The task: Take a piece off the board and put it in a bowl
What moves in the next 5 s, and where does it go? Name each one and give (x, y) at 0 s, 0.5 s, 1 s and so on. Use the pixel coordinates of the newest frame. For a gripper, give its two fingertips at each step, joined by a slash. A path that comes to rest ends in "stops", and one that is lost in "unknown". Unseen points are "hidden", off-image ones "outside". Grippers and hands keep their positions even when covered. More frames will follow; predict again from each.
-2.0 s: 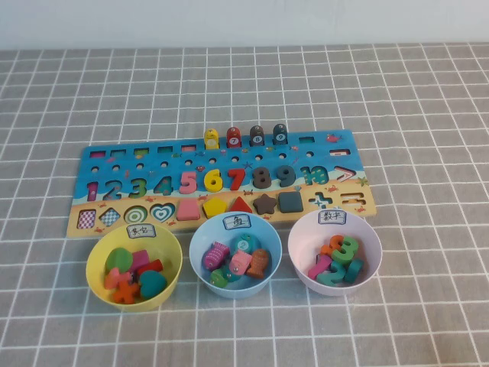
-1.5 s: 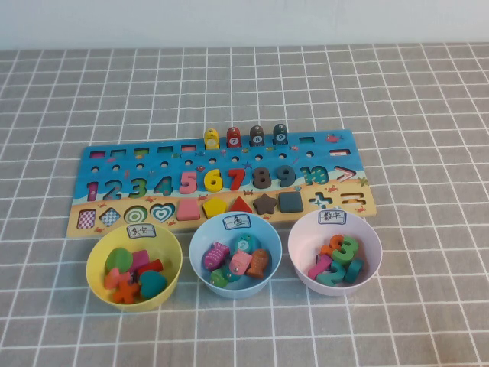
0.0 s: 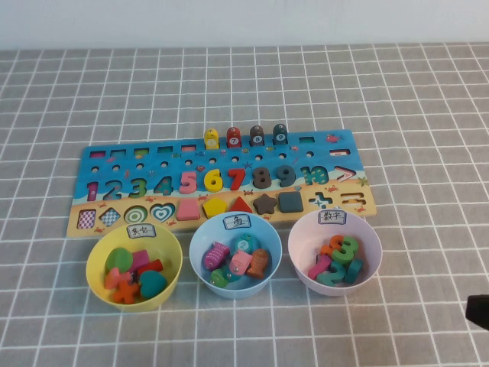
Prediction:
robot's right gripper: (473, 310)/(473, 310) (398, 235)/(398, 235) (307, 194)/(309, 194) (271, 180)/(300, 177) (279, 197)/(307, 194) (284, 196)/(310, 192) (285, 204)/(301, 188) (291, 207)/(292, 185) (292, 212)/(290, 190) (292, 215)/(290, 194) (292, 213)/(291, 196)

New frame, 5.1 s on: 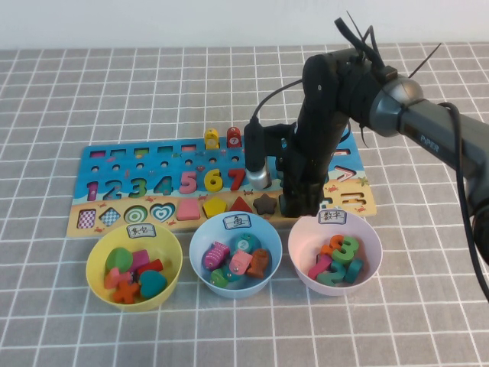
dark blue square block: (290, 202) (290, 177) (237, 150) hidden hidden hidden hidden hidden hidden (149, 278) (151, 278)
robot's right gripper: (292, 213)/(291, 196) (290, 183)/(292, 166) (240, 160)/(260, 150) (166, 243)/(187, 227) (121, 269)/(143, 252) (120, 276)/(143, 262) (136, 278)/(156, 264) (136, 283)/(163, 263) (147, 272)/(169, 256) (214, 269)/(214, 268) (319, 303)/(319, 303)

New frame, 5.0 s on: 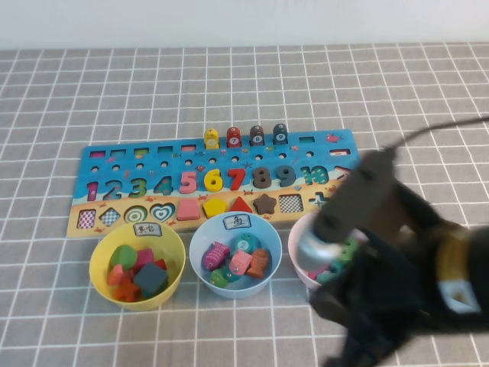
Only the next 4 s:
robot's right gripper: (319, 303)/(319, 303) (400, 341)/(400, 341) outside outside outside outside stops

